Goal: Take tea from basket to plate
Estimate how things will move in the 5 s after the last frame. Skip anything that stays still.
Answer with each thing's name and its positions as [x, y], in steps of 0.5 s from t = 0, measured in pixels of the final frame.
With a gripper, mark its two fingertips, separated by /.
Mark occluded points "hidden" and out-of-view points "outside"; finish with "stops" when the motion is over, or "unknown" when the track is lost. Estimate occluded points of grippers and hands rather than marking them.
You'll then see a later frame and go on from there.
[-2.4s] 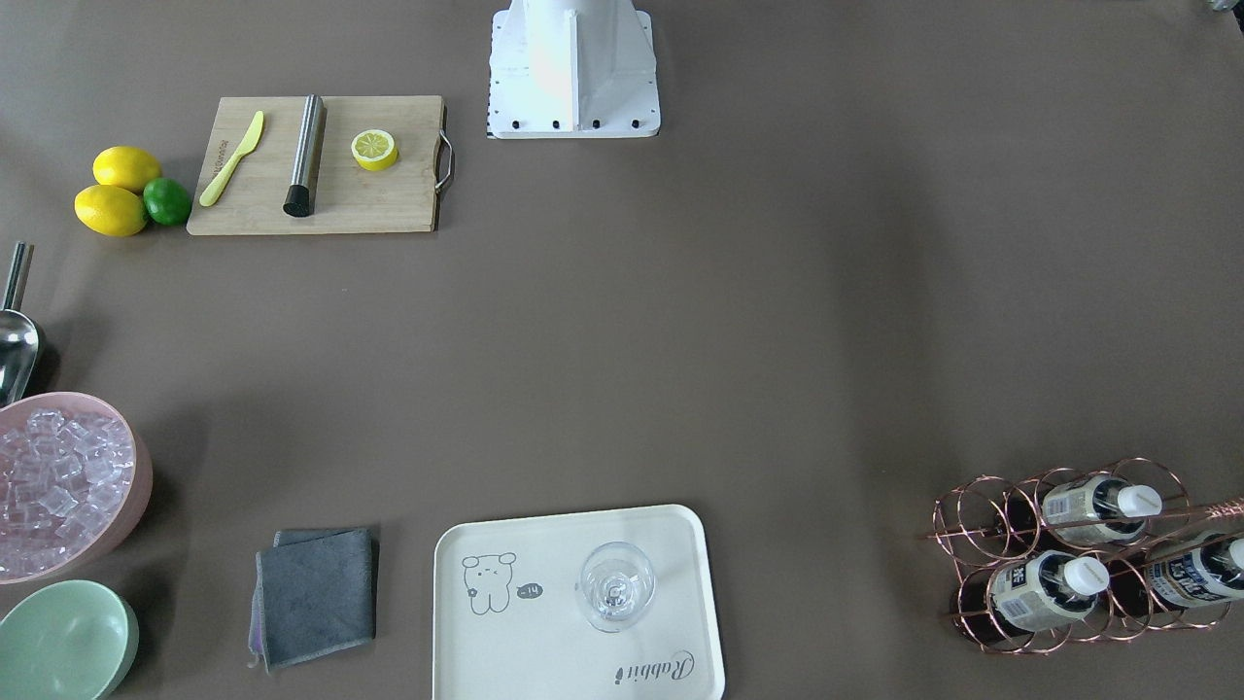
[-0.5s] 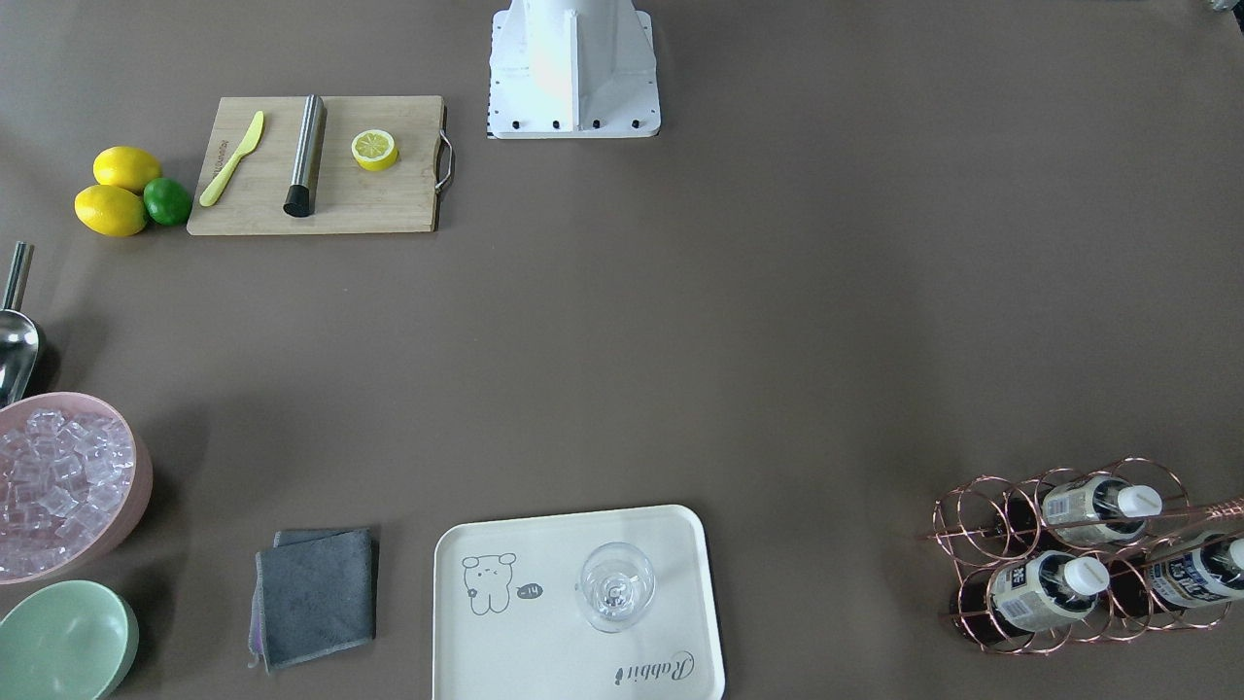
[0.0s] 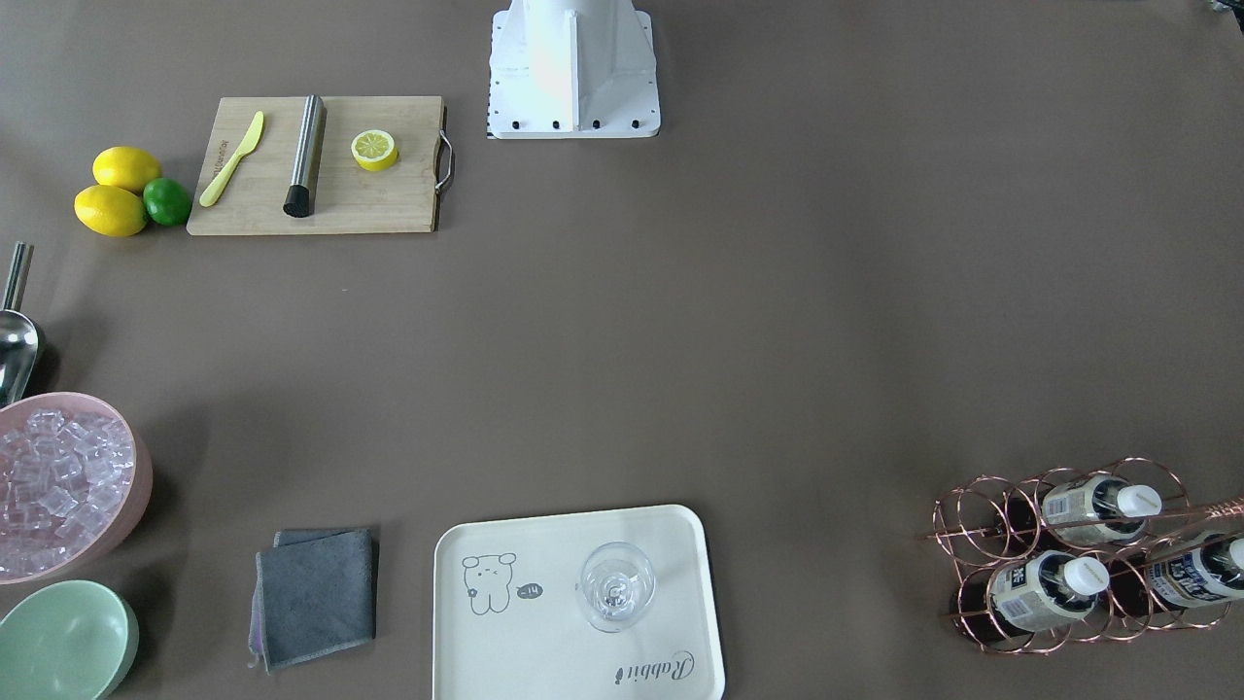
copper wire basket: [1092, 554] [1092, 554] [1092, 554] [1092, 554] [1092, 547] [1090, 534] [1089, 521] [1080, 451] [1071, 375] [970, 336] [848, 307]
tea bottle with white cap: [1032, 593] [1032, 593] [1032, 593] [1032, 593] [1035, 590] [1039, 584] [1043, 578] [1039, 511] [1033, 437] [917, 391] [783, 355]
tea bottle with white cap: [1079, 511] [1079, 511] [1079, 511] [1079, 511] [1080, 505] [1083, 493] [1086, 482] [1075, 409] [1062, 329] [966, 293] [849, 268]
tea bottle with white cap: [1184, 576] [1184, 576] [1184, 576] [1184, 576] [1186, 568] [1189, 553] [1193, 538] [1189, 464] [1185, 382] [1077, 359] [946, 342]
robot's left gripper: outside outside/[1242, 426] outside/[1242, 430] outside/[1237, 446] outside/[1222, 464] outside/[1242, 489] outside outside outside/[1242, 254] [1094, 247]/[1081, 223] [890, 216]/[883, 193]

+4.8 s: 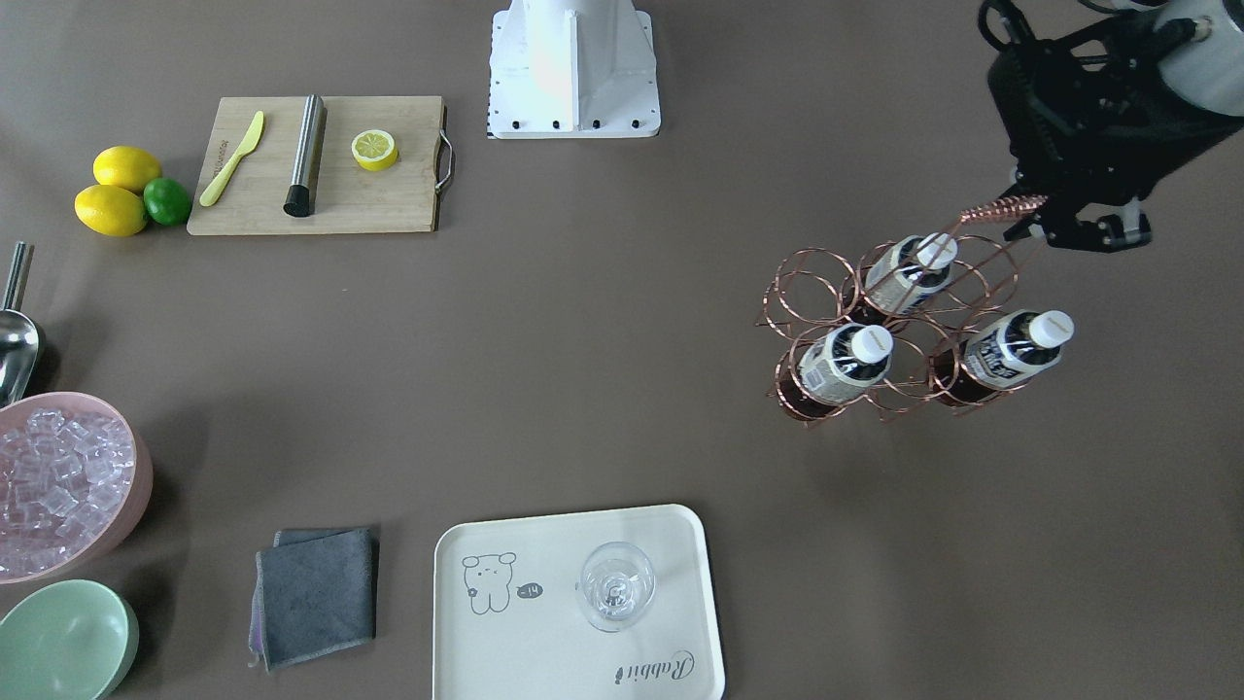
copper wire basket: [898, 321] [785, 291] [671, 260] [641, 260] [623, 264] [612, 260] stops
tea bottle with white cap: [834, 369] [719, 337] [605, 304] [572, 302] [551, 305] [540, 298] [533, 290] stops
tea bottle with white cap: [898, 280] [786, 253] [675, 227] [641, 227] [618, 231] [607, 224] stops
tea bottle with white cap: [999, 356] [880, 325] [761, 294] [726, 291] [702, 293] [689, 288] [680, 282] stops
robot's left gripper: [967, 231]/[959, 207] [794, 194]/[789, 172] [684, 164]/[679, 142] [625, 152]/[621, 131] [619, 164]/[615, 143] [619, 175]/[614, 154] [618, 184]/[613, 164] [621, 188]/[617, 168] stops
robot's right gripper: outside outside outside [35, 291]/outside [175, 293]/[97, 284] [333, 267]/[259, 250] [435, 283]/[360, 261] [492, 277]/[419, 252] [548, 272]/[476, 246] [555, 285]/[490, 258] [563, 278]/[504, 254]

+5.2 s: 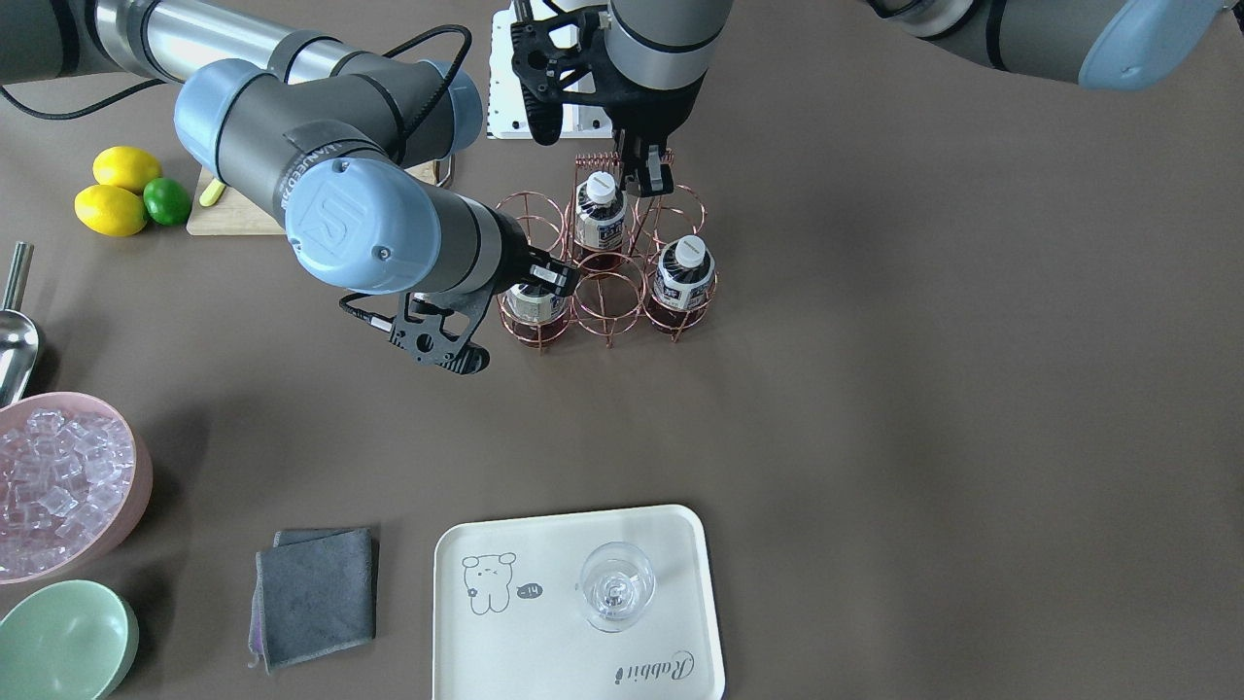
copper wire basket: [604, 255] [604, 259] [604, 264] [604, 268] [604, 263] [604, 259] [666, 274] [756, 292] [891, 316] [1026, 339] [1076, 391]
tea bottle with white cap: [533, 290] [530, 290] [527, 290] [522, 296] [490, 380] [458, 463] [474, 551] [488, 605] [495, 599] stops
tea bottle with white cap: [601, 218] [597, 222] [594, 226] [591, 229] [599, 226] [606, 222] [667, 237] [755, 254] [887, 275] [1019, 295] [1070, 345]
tea bottle with white cap: [680, 282] [680, 281] [680, 279] [681, 278] [683, 282] [686, 286] [759, 297] [856, 313] [991, 333] [1127, 354] [1172, 412]
robot's left gripper: [626, 193]/[622, 173] [627, 194]/[622, 174] [628, 194]/[623, 175] [628, 194]/[623, 174] [630, 189]/[625, 169] [673, 183]/[668, 163] [758, 169]/[750, 149] [927, 156]/[916, 135] [1126, 168]/[1113, 146] [1235, 208]/[1221, 185] outside
robot's right gripper: [563, 275]/[511, 253] [546, 276]/[519, 264] [538, 274]/[509, 262] [524, 238]/[492, 221] [484, 333]/[452, 313] [444, 495]/[411, 480] [477, 549]/[441, 545] [498, 547]/[461, 546] [497, 546]/[461, 547] [500, 542]/[464, 544] [508, 536]/[459, 542]

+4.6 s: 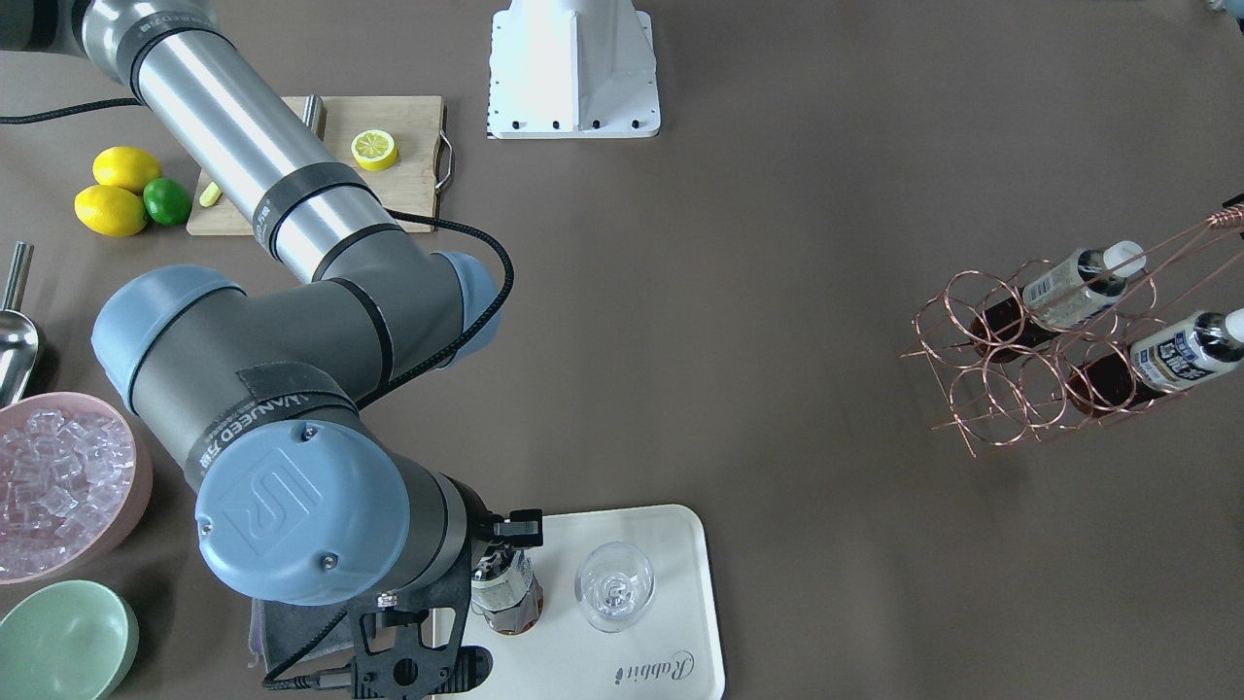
copper wire basket: [1065, 346] [1080, 410] [1091, 468] [1099, 519] [1103, 548] stops
tea bottle with white cap: [1057, 301] [1075, 362] [1092, 420] [1109, 472] [1119, 504] [1120, 514] [1113, 506] [1105, 499] stops
tea bottle with white cap: [1166, 360] [1175, 434] [1185, 504] [1199, 566] [1204, 595] [1204, 601] [1200, 588] [1197, 575] stops
robot's left gripper: outside/[1234, 208] outside outside outside outside outside outside outside outside outside outside
robot's right gripper: [501, 540]/[465, 542] [512, 528]/[455, 534] [443, 482]/[375, 492] [299, 380]/[224, 396] [105, 296]/[14, 313] outside outside outside outside outside outside

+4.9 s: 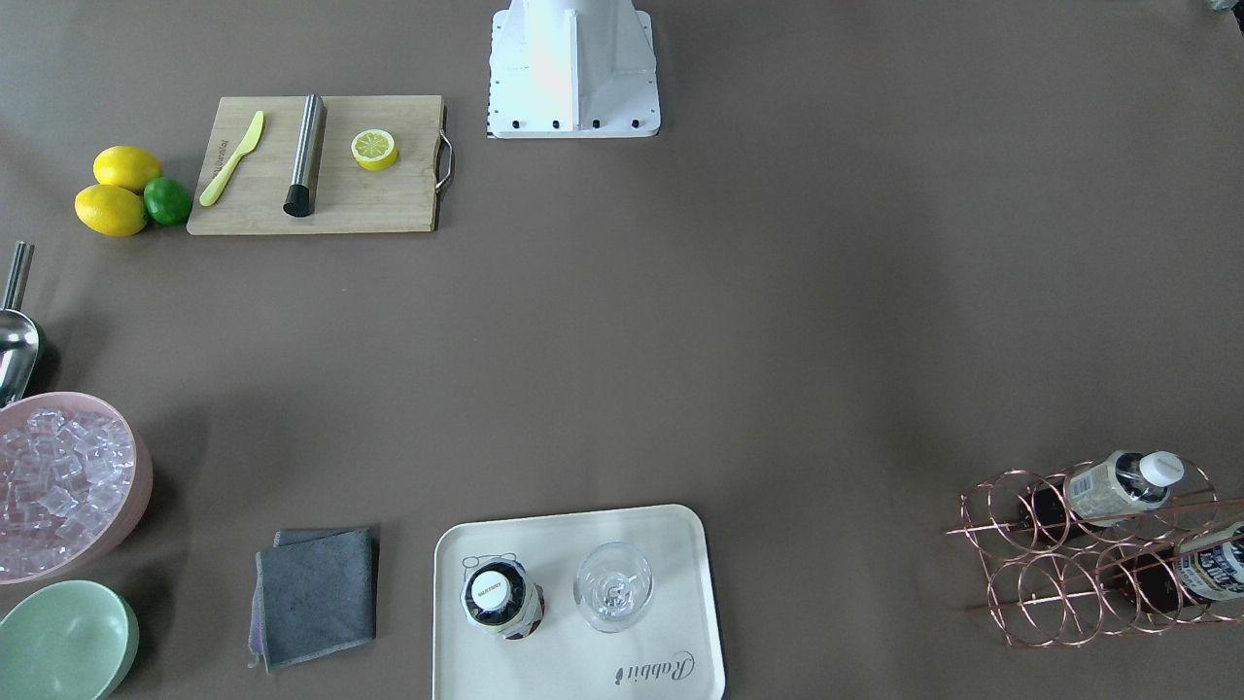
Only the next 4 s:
robot's left gripper: outside outside outside/[1234, 263] outside outside stops

